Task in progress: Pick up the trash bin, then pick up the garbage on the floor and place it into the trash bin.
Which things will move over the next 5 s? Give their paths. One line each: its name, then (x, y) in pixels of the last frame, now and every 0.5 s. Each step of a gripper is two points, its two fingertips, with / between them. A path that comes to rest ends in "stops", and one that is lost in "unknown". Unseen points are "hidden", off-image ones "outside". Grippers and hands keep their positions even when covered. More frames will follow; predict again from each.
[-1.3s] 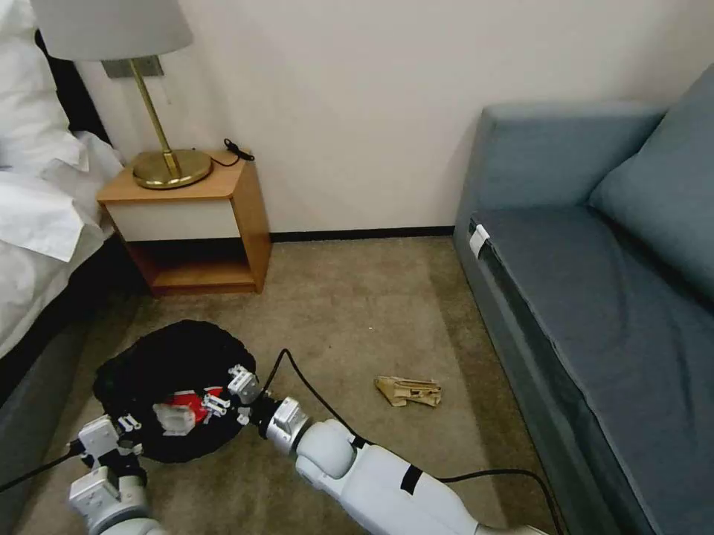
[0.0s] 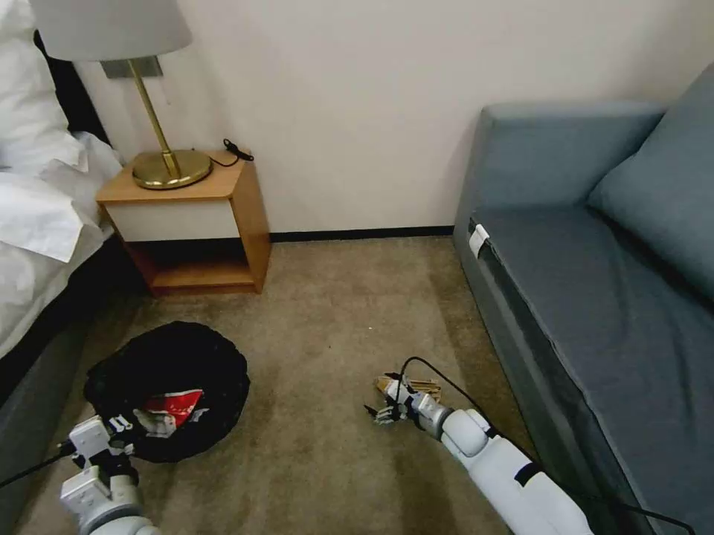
trash bin with black liner: (167, 392) (166, 392) (167, 392) (167, 393) (169, 393) (172, 393) (181, 394) (190, 395) (195, 396) (189, 400) (183, 403)
brown cardboard scrap: (408, 391) (408, 391) (407, 392) (391, 389) (324, 363) (266, 347) (241, 372) (216, 398) (197, 418) stops
robot's left gripper: (107, 403)/(109, 402) (107, 403)/(109, 402) (108, 404)/(110, 403) (106, 405)/(109, 404) (111, 405)/(113, 404) (113, 404)/(115, 403) (115, 401)/(117, 400) (133, 404)/(135, 403) (139, 406)/(141, 405) (142, 410)/(143, 409) (139, 443)/(140, 441)
robot's right gripper: (388, 375)/(368, 406) (407, 376)/(386, 403) (399, 385)/(389, 399) (392, 396)/(392, 396) (358, 374)/(358, 374) (241, 341)/(241, 341) (177, 357)/(177, 357) (182, 375)/(180, 376) (197, 355)/(170, 384) (287, 296)/(244, 319) (344, 301)/(304, 317)

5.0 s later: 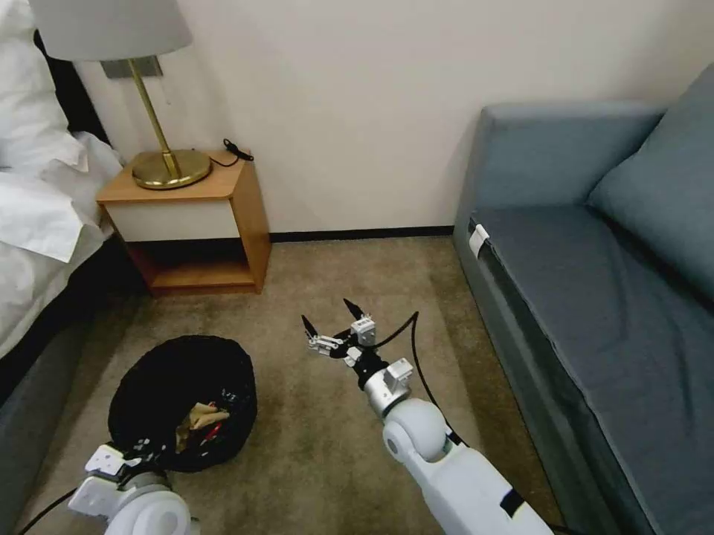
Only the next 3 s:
brown cardboard scrap: (201, 421) (200, 412) (200, 402) stops
robot's left gripper: (139, 443)/(140, 441) (131, 442)/(151, 416) (73, 383)/(144, 362) (160, 375)/(220, 364) stops
robot's right gripper: (344, 301)/(304, 317) (377, 306)/(335, 320) (417, 317)/(374, 327) (447, 330)/(401, 335) stops

